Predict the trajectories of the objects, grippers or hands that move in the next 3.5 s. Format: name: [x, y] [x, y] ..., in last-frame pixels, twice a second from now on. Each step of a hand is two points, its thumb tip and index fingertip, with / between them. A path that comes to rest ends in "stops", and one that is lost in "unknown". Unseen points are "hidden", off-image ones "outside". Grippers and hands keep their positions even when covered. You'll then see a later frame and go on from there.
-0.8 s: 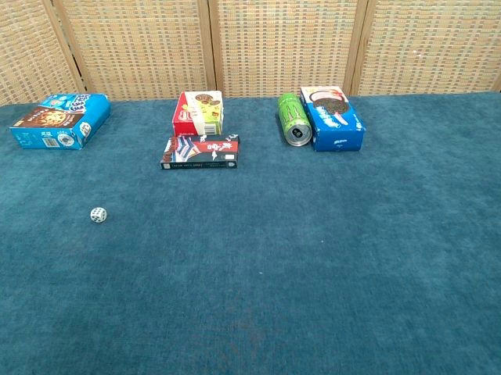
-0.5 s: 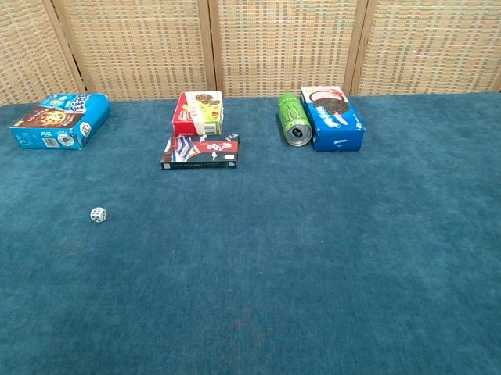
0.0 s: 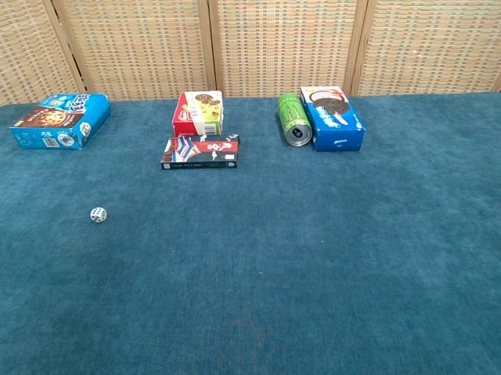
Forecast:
white die: [99, 215] [99, 215] [99, 215] [98, 215] [97, 207] [118, 151] [196, 136] [287, 186]
robot hand: outside [57, 209]/[77, 187] [78, 219]/[95, 199] [95, 226]/[107, 210] [99, 214]/[103, 202] [117, 153]/[119, 139] [130, 97]/[137, 55] [128, 95]/[143, 13]

